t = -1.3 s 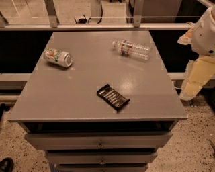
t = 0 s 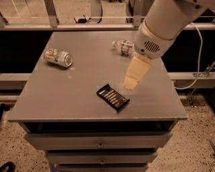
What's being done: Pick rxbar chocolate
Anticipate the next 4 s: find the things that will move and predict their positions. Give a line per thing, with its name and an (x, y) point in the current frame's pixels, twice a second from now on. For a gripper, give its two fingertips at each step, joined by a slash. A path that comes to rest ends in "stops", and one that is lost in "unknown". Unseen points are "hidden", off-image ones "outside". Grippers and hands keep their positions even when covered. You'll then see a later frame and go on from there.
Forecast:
black RXBAR chocolate bar: (113, 98) (113, 98) (113, 98) (113, 98) (113, 98) (113, 99) (113, 95) (114, 89) (115, 72)
robot gripper: (128, 88)/(143, 42) (107, 102)/(127, 57) (96, 114)/(119, 69) (94, 120)/(116, 78) (98, 116)/(116, 84) (101, 111)/(115, 90) (105, 103)/(115, 89) (108, 93)/(115, 84) (110, 74)/(116, 68)

